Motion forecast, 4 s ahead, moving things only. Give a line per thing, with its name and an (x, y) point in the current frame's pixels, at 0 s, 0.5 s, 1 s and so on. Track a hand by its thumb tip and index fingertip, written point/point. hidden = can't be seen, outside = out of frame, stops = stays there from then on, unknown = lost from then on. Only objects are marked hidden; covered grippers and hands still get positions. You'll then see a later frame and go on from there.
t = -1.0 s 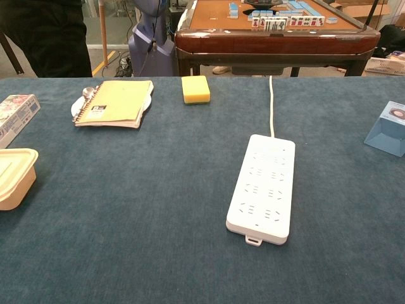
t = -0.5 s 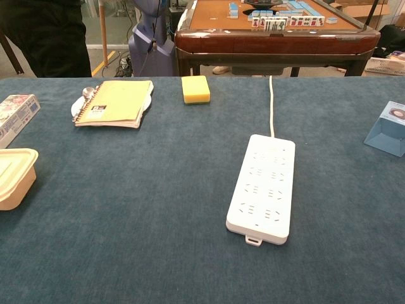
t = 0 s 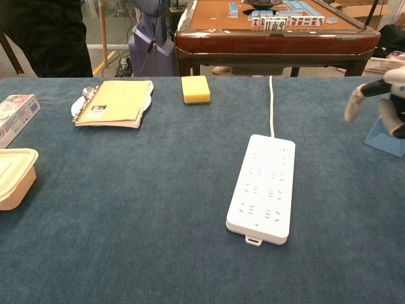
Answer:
five-fingered robot hand: (383, 102)/(349, 119) (315, 119)/(293, 133) (287, 127)/(272, 140) (286, 131)/(271, 145) (287, 134)/(273, 149) (286, 119)/(269, 133) (304, 123)/(282, 112) (359, 138)/(341, 105) (404, 136)/(397, 102)

